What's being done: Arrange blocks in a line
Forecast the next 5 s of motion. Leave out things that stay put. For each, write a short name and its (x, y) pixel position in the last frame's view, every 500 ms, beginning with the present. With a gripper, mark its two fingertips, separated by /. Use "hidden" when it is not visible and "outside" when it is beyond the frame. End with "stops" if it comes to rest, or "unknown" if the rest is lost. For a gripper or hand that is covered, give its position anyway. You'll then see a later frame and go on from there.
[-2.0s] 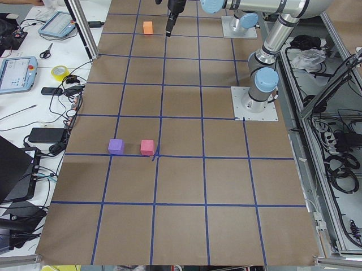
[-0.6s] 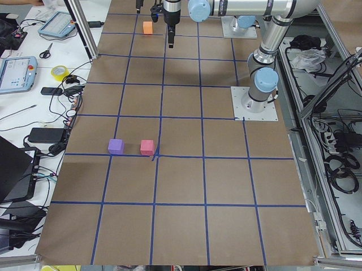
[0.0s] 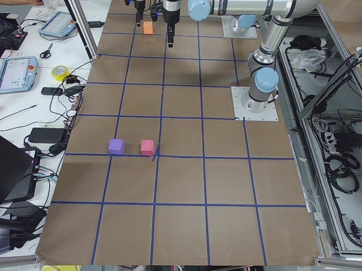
orange block: (148, 28) (148, 28) (148, 28) (147, 28) (142, 32) (139, 38) (144, 49) (147, 54) (148, 54) (149, 56) (149, 57)
robot's left gripper: (170, 48)/(171, 37) (171, 49)/(171, 38) (171, 50)/(171, 39) (171, 50)/(172, 38) (171, 49)/(172, 38) (171, 50)/(172, 38) (172, 50)/(172, 39) (173, 51)/(173, 39) (169, 54)/(169, 43) (156, 57)/(156, 45) (150, 58)/(151, 47)
robot's right gripper: (139, 27)/(142, 21) (143, 30)/(145, 23) (148, 31)/(148, 24) (147, 30)/(147, 25) (138, 32)/(138, 27) (141, 45)/(142, 41) (145, 55)/(147, 50) (148, 57)/(149, 52) (149, 58)/(149, 52) (150, 60)/(151, 54) (148, 57)/(149, 48)

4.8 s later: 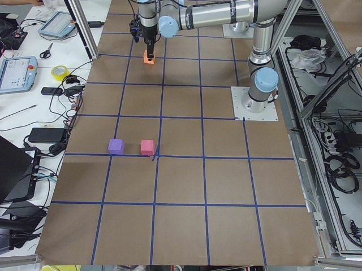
orange block: (149, 57) (149, 57) (149, 57) (149, 57) (149, 57) (149, 57) (148, 58) (146, 59) (137, 77) (127, 107) (120, 132)
robot's left gripper: (152, 57)/(153, 46) (148, 58)/(148, 46) (151, 50)/(152, 40) (152, 52)/(153, 42) (148, 55)/(149, 46) (147, 58)/(149, 49) (148, 62)/(150, 54) (148, 60)/(149, 55) (137, 81)/(138, 75) (125, 113)/(127, 106) (117, 137)/(119, 129)
robot's right gripper: (150, 61)/(151, 52) (146, 45)/(147, 37) (148, 15)/(150, 8) outside outside outside stops

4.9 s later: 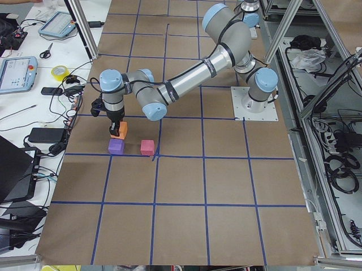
orange block: (119, 130) (124, 136) (128, 141) (129, 142) (131, 143) (131, 144) stops
robot's left gripper: (118, 134)/(120, 126) (121, 145)/(123, 137) (129, 147)/(129, 139) (129, 148)/(130, 140) (130, 149)/(131, 140) (131, 149)/(132, 141) stops

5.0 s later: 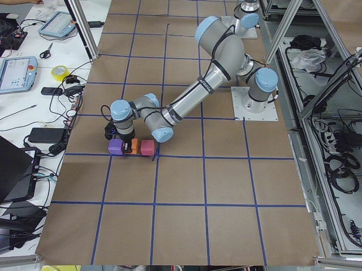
robot's left gripper: (130, 152)/(131, 144) (128, 154)/(129, 146) (127, 156)/(129, 142) (127, 154)/(130, 140) (127, 148)/(130, 134) (133, 132)/(136, 117) (143, 95)/(144, 82) (153, 64)/(152, 52) (161, 44)/(161, 33) (165, 40)/(165, 30) (182, 40)/(181, 32)

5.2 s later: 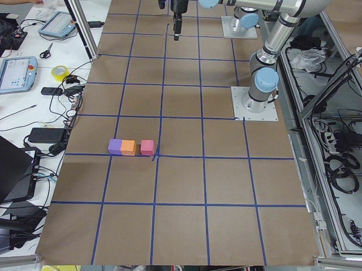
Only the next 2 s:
robot's left gripper: (177, 41)/(176, 32) (158, 44)/(159, 33) (152, 47)/(151, 36) (151, 49)/(151, 39) (150, 50)/(150, 39)

